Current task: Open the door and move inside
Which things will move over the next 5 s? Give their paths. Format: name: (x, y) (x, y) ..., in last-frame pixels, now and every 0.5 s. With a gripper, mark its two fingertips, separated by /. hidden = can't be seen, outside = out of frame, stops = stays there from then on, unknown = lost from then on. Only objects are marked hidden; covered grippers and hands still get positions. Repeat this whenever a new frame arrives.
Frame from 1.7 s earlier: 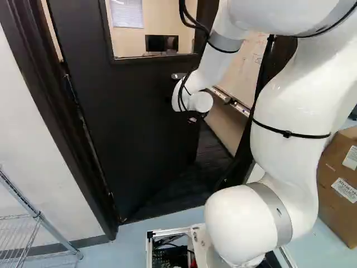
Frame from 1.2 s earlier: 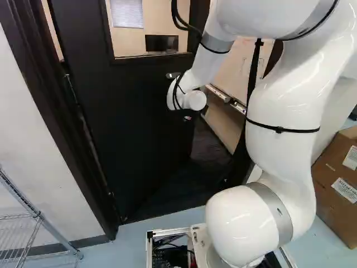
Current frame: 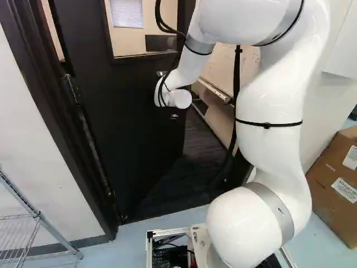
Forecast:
dark door with window: (130, 90) (127, 89) (124, 89) (119, 88) (115, 88) (109, 88) (104, 88) (98, 89) (92, 90) (90, 91) (88, 92)
robot's right gripper: (155, 95)/(175, 95) (150, 95)/(170, 94) (144, 95)/(163, 94) (138, 94)/(157, 94) (130, 95)/(150, 93) (122, 96)/(142, 93) (115, 97)/(135, 92) (107, 99)/(127, 92) (106, 99)/(126, 92) (114, 99)/(133, 93) (122, 99)/(141, 93)

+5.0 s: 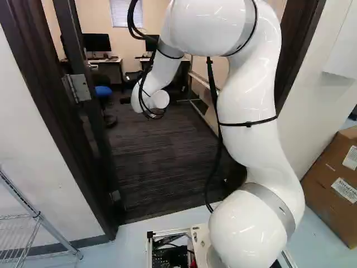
robot's right gripper: (122, 99)/(141, 93) (130, 99)/(149, 93) (138, 99)/(157, 93) (146, 99)/(166, 94) (155, 99)/(175, 95) (165, 98)/(185, 96) (174, 98)/(194, 97) (175, 98)/(195, 98) (175, 99)/(196, 98) (177, 102)/(198, 101) (180, 108)/(202, 107)

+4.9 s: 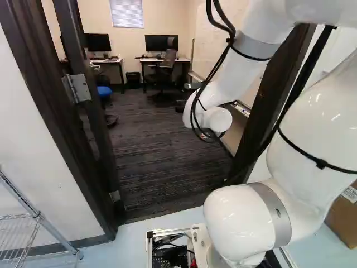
dark door with window: (88, 92) (88, 92) (88, 92) (90, 92) (89, 93) (88, 95) (82, 100) (74, 107) (60, 117) (49, 133) (44, 149)
robot's right gripper: (179, 107)/(201, 106) (182, 114)/(206, 113) (184, 120)/(208, 119) stops

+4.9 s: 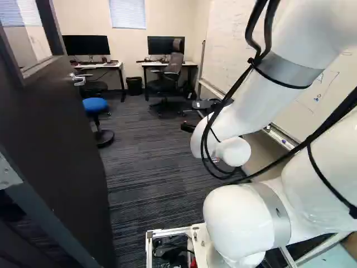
dark door with window: (44, 147) (42, 158) (40, 164) (37, 170) (35, 178) (33, 191) (32, 208) (29, 223) (24, 240) (14, 258) hidden

